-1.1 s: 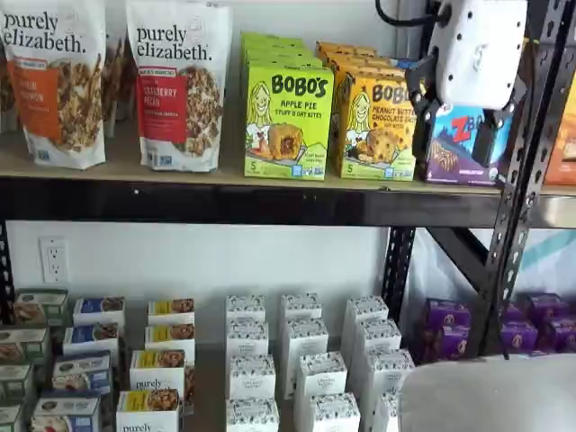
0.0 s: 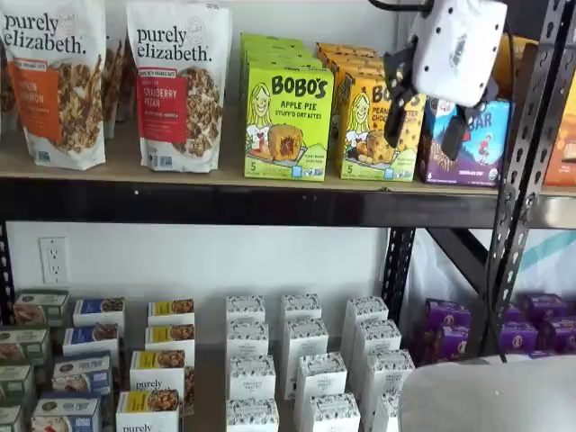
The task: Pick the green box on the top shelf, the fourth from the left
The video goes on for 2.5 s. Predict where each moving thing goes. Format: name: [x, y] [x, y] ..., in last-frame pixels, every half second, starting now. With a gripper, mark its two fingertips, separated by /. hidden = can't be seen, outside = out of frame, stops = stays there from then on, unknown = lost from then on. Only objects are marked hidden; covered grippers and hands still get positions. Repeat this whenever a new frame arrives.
white gripper with black fingers: [393, 147]/[448, 159] [375, 135]/[430, 147] [357, 123]/[411, 135] [338, 111]/[393, 123] [319, 101]/[374, 111] [301, 90]/[356, 99]

